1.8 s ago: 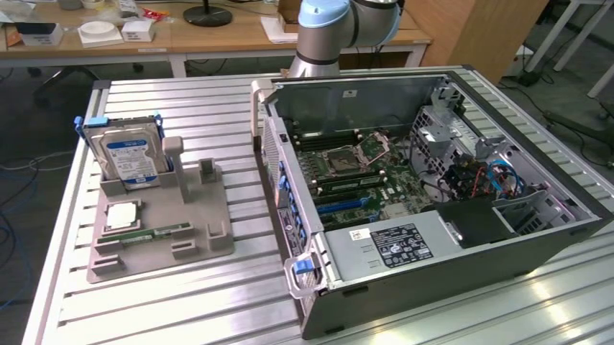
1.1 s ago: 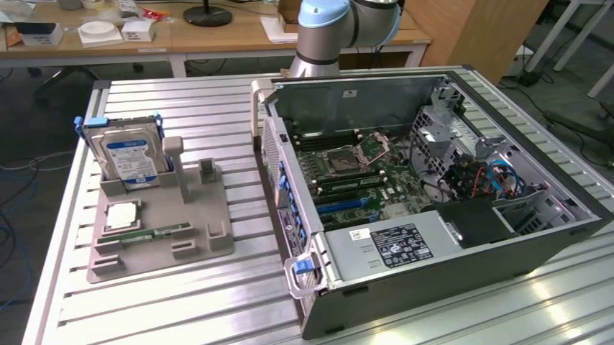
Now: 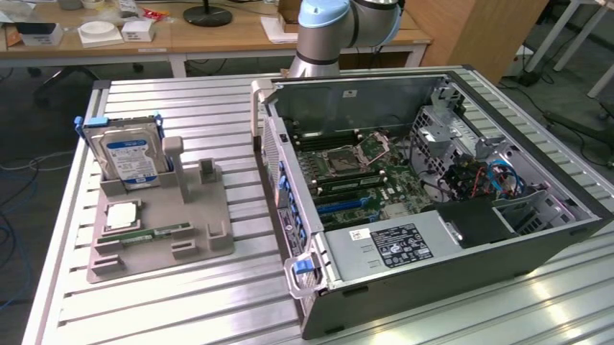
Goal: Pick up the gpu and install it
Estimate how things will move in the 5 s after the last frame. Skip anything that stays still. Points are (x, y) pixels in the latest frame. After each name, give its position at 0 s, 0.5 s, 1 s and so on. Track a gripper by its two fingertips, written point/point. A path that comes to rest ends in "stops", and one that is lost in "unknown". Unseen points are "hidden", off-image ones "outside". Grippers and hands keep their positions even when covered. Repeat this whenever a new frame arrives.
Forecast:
graphics card with black fan: (607, 2) (597, 4) (587, 6) (577, 7) (568, 8) (557, 10) (548, 11) (539, 13) (528, 16) (519, 19) (509, 23)
gripper: outside outside outside outside outside (550, 0)/(541, 0) (541, 7)/(532, 7) (533, 14)/(524, 14) (523, 20)/(514, 20) (515, 25)/(507, 26) (506, 31)/(498, 32)

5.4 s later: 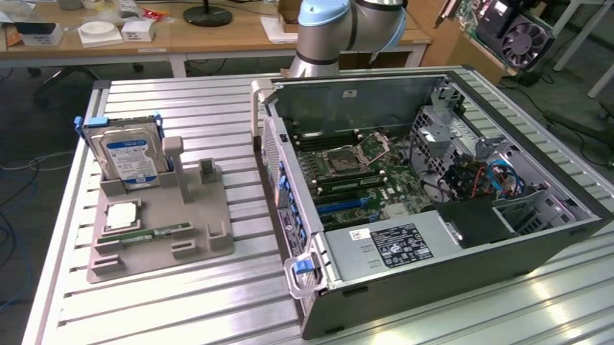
graphics card with black fan: (502, 27) (494, 32) (486, 36) (478, 42) (471, 48) (468, 53) (467, 57) (469, 59) (468, 62) (467, 66) (466, 69)
gripper: (500, 36)/(491, 36) (492, 41)/(483, 42) (484, 47)/(476, 48) (480, 53)/(472, 54) (473, 59)/(465, 60) (471, 65)/(462, 66) (471, 70)/(461, 70) (473, 72)/(463, 73) (475, 75)/(465, 76) (472, 79)/(462, 80) (470, 82)/(460, 82)

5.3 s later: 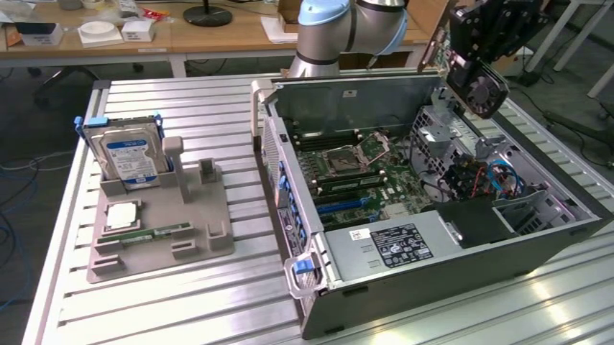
graphics card with black fan: (465, 71) (459, 75) (453, 79) (447, 82) (440, 87) (434, 91) (428, 95) stops
gripper: (469, 84)/(459, 85) (464, 90)/(454, 91) (459, 95)/(449, 96) (451, 94)/(441, 95) (445, 97)/(435, 98) (437, 102)/(427, 102) (431, 106)/(421, 106) stops

